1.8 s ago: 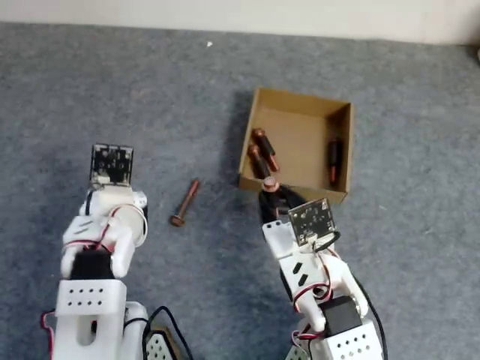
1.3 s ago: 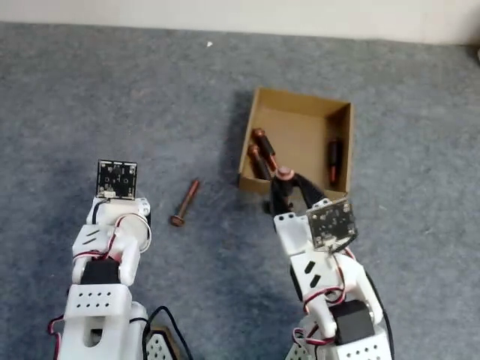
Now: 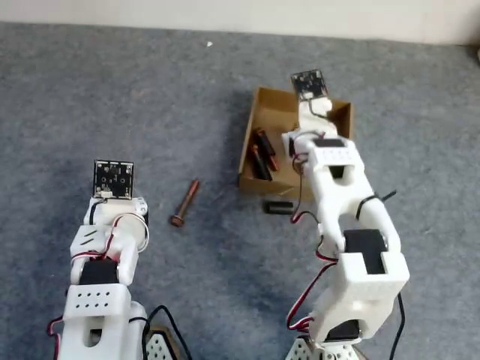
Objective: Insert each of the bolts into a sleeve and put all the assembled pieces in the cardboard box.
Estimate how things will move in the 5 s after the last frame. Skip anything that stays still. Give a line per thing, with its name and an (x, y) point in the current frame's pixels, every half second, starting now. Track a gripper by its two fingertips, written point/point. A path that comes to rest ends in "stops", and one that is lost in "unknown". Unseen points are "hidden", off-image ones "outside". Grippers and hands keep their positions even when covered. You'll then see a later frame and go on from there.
cardboard box: (297, 144) (297, 144) (297, 144) (297, 144) (297, 143) (297, 140) (300, 130) (301, 125) stops
copper bolt with black sleeve: (299, 142) hidden hidden hidden hidden (295, 146) (298, 135) (296, 130) stops
copper bolt with black sleeve: (265, 148) (265, 148) hidden (265, 148) (266, 148) (266, 144) (273, 131) (272, 127) stops
copper bolt with black sleeve: (260, 164) (260, 164) hidden hidden hidden hidden hidden (265, 142) stops
copper bolt with black sleeve: hidden hidden (334, 159) (334, 159) (334, 158) (335, 155) (338, 144) (339, 139) stops
right gripper: (293, 142)/(305, 139) (291, 155)/(309, 151) (276, 202)/(288, 186) (276, 213)/(287, 195) (277, 210)/(287, 192) (277, 205)/(287, 187) (281, 196)/(290, 179) (283, 193)/(292, 176) (286, 203)/(292, 192) (276, 218)/(286, 210) (278, 218)/(289, 212)

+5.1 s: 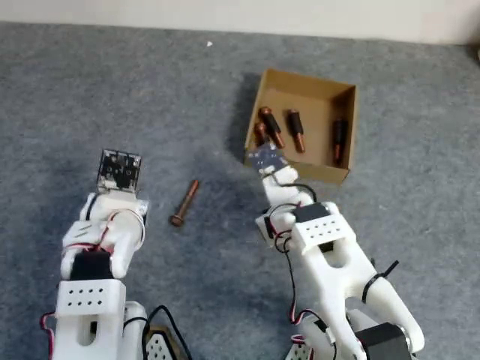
copper bolt: (185, 203) (185, 203) (185, 203) (180, 201) (163, 194) (146, 187) (144, 187) (147, 188) stops
left gripper: (125, 209)/(133, 210) (147, 203)/(156, 206) (167, 198)/(177, 204) (173, 198)/(183, 203) (157, 193)/(164, 193) (141, 189)/(145, 182) (135, 188)/(149, 188) (132, 188)/(158, 198) (129, 187)/(168, 209) (135, 174)/(147, 209) (145, 172)/(151, 211)
right gripper: (278, 218)/(289, 212) (280, 216)/(292, 211) (281, 214)/(293, 210) (281, 214)/(293, 210) (282, 214)/(294, 210) (283, 214)/(295, 209) (283, 214)/(295, 209) (283, 214)/(295, 209) (283, 214)/(295, 209) (285, 210)/(297, 206) (285, 209)/(297, 205)

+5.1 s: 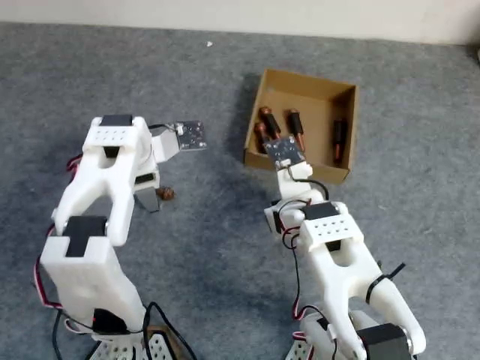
copper bolt: (149, 190) (148, 190) (147, 190) (151, 187) (155, 184) (162, 169) (172, 178) (173, 173) (169, 153) (196, 161) (212, 168)
black sleeve: hidden hidden hidden hidden (285, 201) (286, 200) (286, 200) (277, 201) (246, 196) (235, 191) (236, 192)
left gripper: (147, 173)/(153, 211) (150, 179)/(154, 201) (153, 183)/(156, 191) (154, 176)/(160, 183) (155, 169)/(164, 174) (161, 158)/(171, 161) (168, 169)/(181, 173) (168, 166)/(184, 169) (161, 149)/(179, 147) (186, 155)/(205, 155) (201, 162)/(221, 162)
right gripper: (285, 209)/(297, 205) (285, 209)/(297, 205) (284, 209)/(297, 205) (281, 208)/(295, 203) (277, 206)/(293, 201) (277, 203)/(294, 201) (277, 203)/(294, 201) (269, 205)/(286, 202) (237, 202)/(253, 193) (227, 193)/(244, 184) (227, 193)/(244, 184)

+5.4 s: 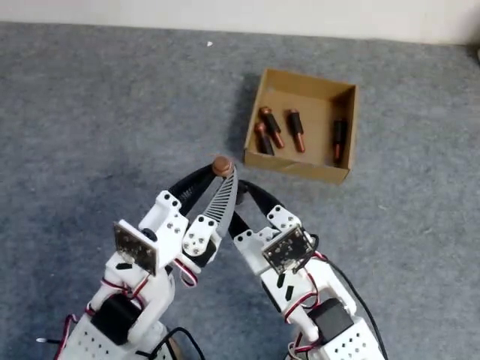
copper bolt: (224, 173) (231, 183) (247, 186) (269, 178) (279, 171) (303, 110) (316, 106) (318, 120) (317, 125) (312, 127) (310, 128)
black sleeve: (237, 192) (238, 193) (247, 187) (269, 180) (279, 173) (303, 111) (316, 105) hidden hidden (308, 125) (308, 125)
left gripper: (214, 166)/(234, 168) (219, 175)/(239, 178) (209, 178)/(242, 192) (156, 166)/(189, 169) (127, 182)/(158, 178) (125, 186)/(156, 182) stops
right gripper: (228, 193)/(244, 184) (229, 194)/(245, 184) (240, 192)/(255, 178) (258, 176)/(277, 169) (268, 169)/(288, 164) (293, 112)/(312, 109) (308, 105)/(324, 102) (313, 117)/(331, 114) (313, 133)/(330, 130) (307, 154)/(319, 152) (306, 171)/(314, 170)

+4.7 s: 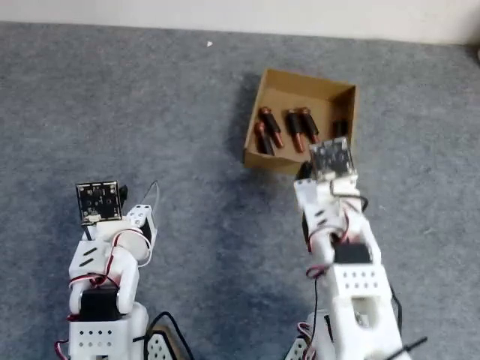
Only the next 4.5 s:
left gripper: (125, 186)/(156, 181) (125, 187)/(157, 182) (126, 190)/(157, 186) (129, 209)/(149, 214) (131, 252)/(143, 254) stops
right gripper: (305, 163)/(315, 161) (307, 176)/(313, 175) (307, 182)/(313, 181) (302, 220)/(309, 219) (301, 243)/(308, 244) stops

